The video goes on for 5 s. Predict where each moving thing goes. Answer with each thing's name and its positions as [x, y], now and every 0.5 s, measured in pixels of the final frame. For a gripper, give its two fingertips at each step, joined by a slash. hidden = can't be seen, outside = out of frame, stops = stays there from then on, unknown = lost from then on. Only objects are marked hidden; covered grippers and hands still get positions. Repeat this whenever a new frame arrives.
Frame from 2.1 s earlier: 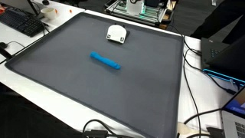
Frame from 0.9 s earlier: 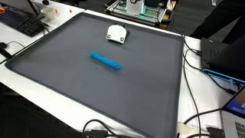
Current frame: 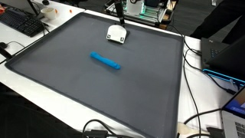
white dough scraper: [116, 34] [116, 34] [116, 34] [116, 34] [115, 34] [115, 30] [115, 26] [115, 22] [117, 24] [118, 26] [118, 29]
gripper: [123, 18]/[123, 24] [122, 24]/[121, 30] [120, 26]/[118, 33] [120, 30]/[118, 34] [117, 33]/[117, 34] [115, 33]/[115, 33] [115, 29]/[115, 29] [118, 21]/[118, 21] [119, 16]/[120, 17] [120, 23]/[121, 23] [120, 25]/[120, 25]

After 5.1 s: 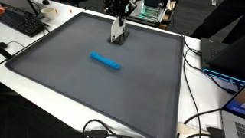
white dough scraper: [118, 29] [120, 34] [120, 44] [118, 51] [115, 57] [112, 62] [111, 64] [111, 65] [111, 66] [112, 64] [114, 63]
gripper: [119, 25]/[120, 25] [121, 29]/[122, 29] [122, 40]/[123, 40] [118, 49]/[119, 49] [114, 54]/[115, 54] [113, 57]/[114, 57] [113, 58]/[114, 58] [113, 59]/[114, 59] [113, 59]/[114, 59] [114, 58]/[115, 58] [115, 56]/[115, 57]

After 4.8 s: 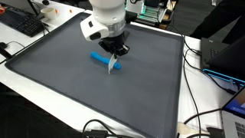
white dough scraper: [113, 64] [115, 61] [116, 60] [112, 56] [108, 54] [107, 56] [106, 58] [105, 60] stops
gripper: [114, 57]/[115, 57] [117, 55]/[118, 56] [118, 54]/[118, 54] [114, 50]/[115, 50] [109, 48]/[110, 48] [108, 50]/[109, 51] [107, 52]/[108, 53] [107, 54]/[108, 54] stops

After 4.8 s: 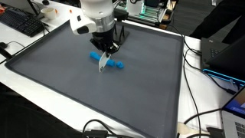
white dough scraper: [105, 62] [106, 60] [107, 59] [108, 57] [107, 54] [105, 52] [102, 51] [100, 52] [99, 55] [99, 58] [99, 58]
gripper: [106, 56]/[107, 56] [108, 55]/[109, 55] [110, 53]/[110, 53] [110, 52]/[111, 52] [109, 49]/[109, 49] [106, 45]/[106, 45] [102, 44]/[103, 44] [102, 47]/[103, 47] [101, 50]/[102, 51] [101, 52]/[101, 52] [101, 53]/[102, 54]

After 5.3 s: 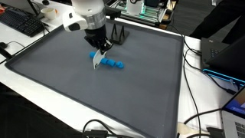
white dough scraper: [100, 59] [102, 56] [104, 52] [103, 48] [99, 46] [96, 48] [95, 53] [95, 55] [95, 56] [96, 55] [96, 52]
gripper: [101, 53]/[102, 53] [103, 51]/[104, 51] [107, 47]/[107, 48] [105, 43]/[105, 43] [100, 40]/[100, 41] [97, 43]/[98, 43] [97, 47]/[98, 48] [96, 49]/[97, 49] [97, 50]/[97, 50] [97, 50]/[98, 50] [98, 47]/[98, 47]

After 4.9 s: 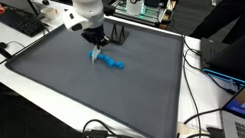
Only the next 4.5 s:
white dough scraper: [96, 53] [96, 48] [97, 39] [102, 29] [109, 25] [112, 25] [115, 28] [117, 30] [116, 32] [115, 33]
gripper: [97, 48]/[98, 48] [98, 43]/[98, 44] [98, 36]/[98, 36] [104, 26]/[105, 27] [112, 21]/[112, 22] [115, 23]/[115, 23] [118, 26]/[118, 26] [119, 29]/[119, 29] [118, 31]/[118, 32] [117, 33]/[117, 33]

